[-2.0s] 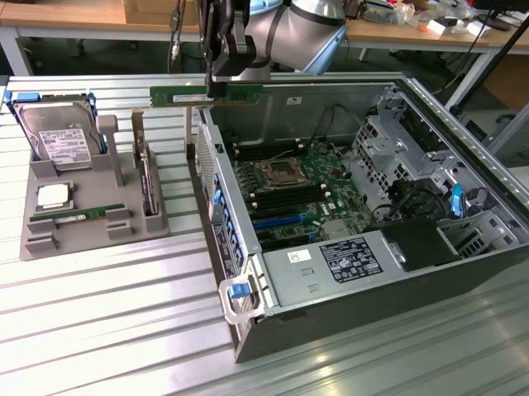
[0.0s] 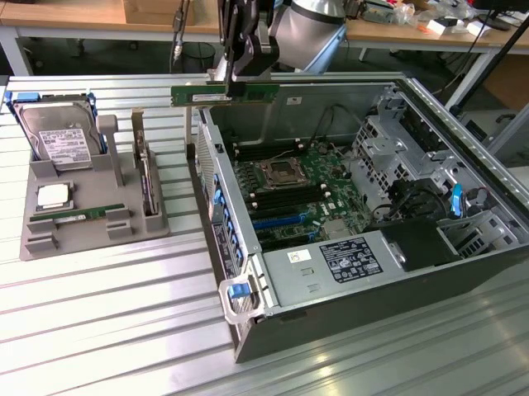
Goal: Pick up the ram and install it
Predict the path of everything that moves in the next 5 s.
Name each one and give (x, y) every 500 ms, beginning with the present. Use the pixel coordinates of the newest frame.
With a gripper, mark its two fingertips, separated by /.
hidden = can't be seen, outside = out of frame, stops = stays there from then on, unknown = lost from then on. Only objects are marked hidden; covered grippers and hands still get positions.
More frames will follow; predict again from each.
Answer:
green RAM stick: (225, 95) (229, 95) (234, 95) (238, 95) (242, 95) (245, 95) (249, 95) (254, 95) (259, 95) (264, 95) (269, 95)
gripper: (233, 92)/(234, 94) (237, 92)/(237, 94) (242, 92)/(242, 94) (245, 92)/(246, 94) (250, 92)/(251, 94) (253, 92)/(254, 94) (257, 92)/(258, 94) (262, 92)/(263, 94) (265, 92)/(266, 94) (272, 92)/(273, 93) (277, 92)/(278, 93)

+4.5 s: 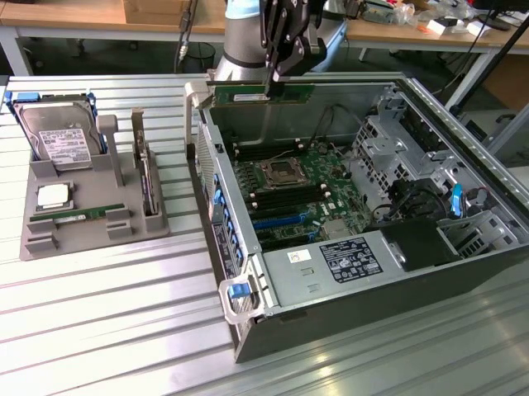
green RAM stick: (264, 95) (269, 95) (274, 95) (279, 95) (283, 95) (287, 95) (290, 95) (294, 95) (298, 95) (302, 95) (305, 95)
gripper: (272, 92)/(273, 93) (277, 92)/(278, 93) (281, 92)/(282, 93) (287, 91)/(288, 93) (291, 91)/(292, 93) (294, 91)/(295, 93) (299, 91)/(300, 93) (301, 91)/(302, 93) (306, 91)/(307, 93) (310, 91)/(311, 93) (313, 91)/(314, 93)

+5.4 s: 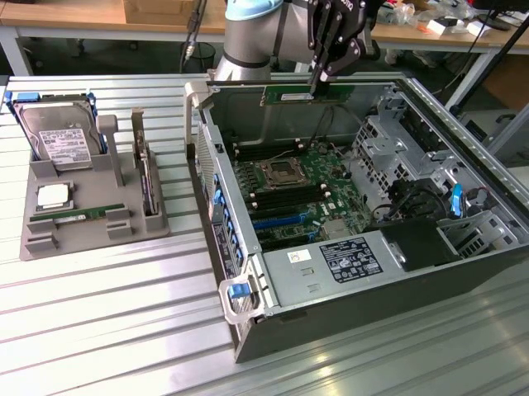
green RAM stick: (308, 94) (312, 94) (316, 94) (320, 94) (324, 94) (328, 94) (332, 93) (336, 93) (340, 93) (344, 93) (347, 94)
gripper: (316, 91)/(317, 93) (321, 91)/(322, 92) (325, 91)/(326, 92) (329, 91)/(330, 92) (333, 90)/(334, 92) (336, 90)/(337, 92) (340, 90)/(341, 92) (347, 90)/(348, 91) (353, 90)/(354, 91) stops

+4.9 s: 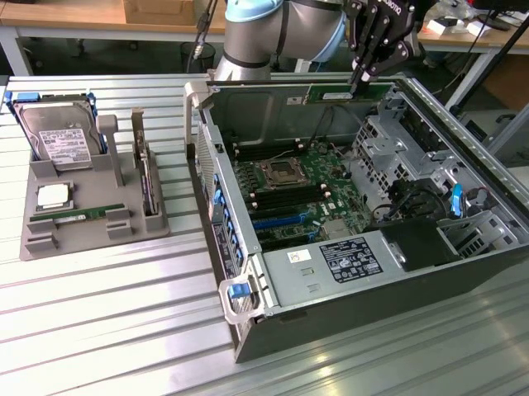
green RAM stick: (347, 93) (347, 95) (347, 96) (347, 98) (346, 99) (346, 100) (345, 101) stops
gripper: (355, 90)/(356, 92) (354, 92)/(355, 93) (354, 93)/(355, 94) (354, 94)/(355, 95) (354, 95)/(355, 97) (353, 96)/(354, 98) (353, 97)/(354, 99) (353, 98)/(354, 99) stops

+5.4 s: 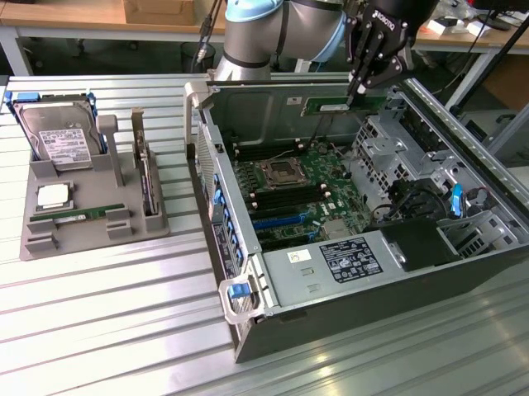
green RAM stick: (344, 106) (343, 107) (343, 108) (342, 110) (341, 112) (341, 113) (340, 114) (340, 115) stops
gripper: (351, 102)/(352, 104) (350, 104)/(352, 105) (350, 105)/(351, 107) (349, 106)/(350, 108) (348, 108)/(350, 110) (348, 109)/(349, 111) (347, 111)/(348, 112) (347, 111)/(348, 113) stops

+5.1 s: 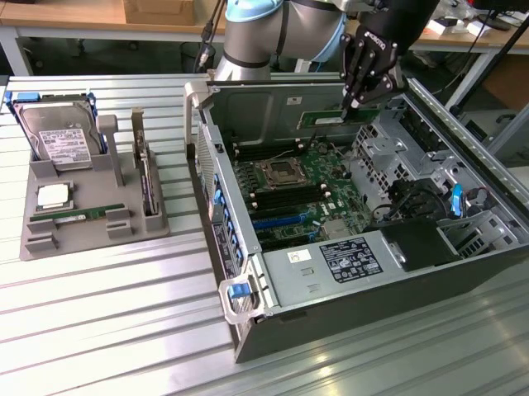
green RAM stick: (338, 118) (338, 119) (337, 120) (337, 121) (336, 122) (336, 124) (335, 125) (335, 126) (334, 127) stops
gripper: (345, 115)/(347, 117) (345, 116)/(346, 118) (345, 117)/(346, 119) (344, 118)/(345, 120) (344, 119)/(345, 121) (343, 121)/(344, 122) (343, 122)/(344, 123) (342, 123)/(343, 124) stops

